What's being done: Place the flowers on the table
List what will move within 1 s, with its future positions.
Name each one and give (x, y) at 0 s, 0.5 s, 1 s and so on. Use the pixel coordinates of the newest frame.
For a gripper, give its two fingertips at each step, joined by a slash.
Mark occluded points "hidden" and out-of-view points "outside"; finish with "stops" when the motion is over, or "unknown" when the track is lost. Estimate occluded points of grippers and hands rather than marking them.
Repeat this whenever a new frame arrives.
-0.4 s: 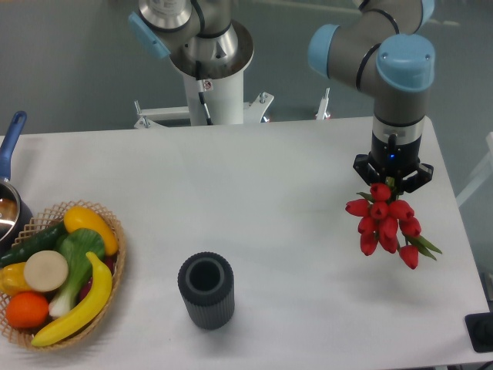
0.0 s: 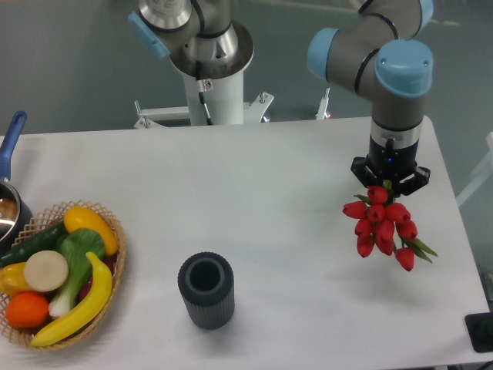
red tulip bouquet: (385, 223) (362, 228) (343, 239)
robot gripper: (379, 192)/(396, 193) (359, 200)/(375, 202) (341, 210)/(357, 213)

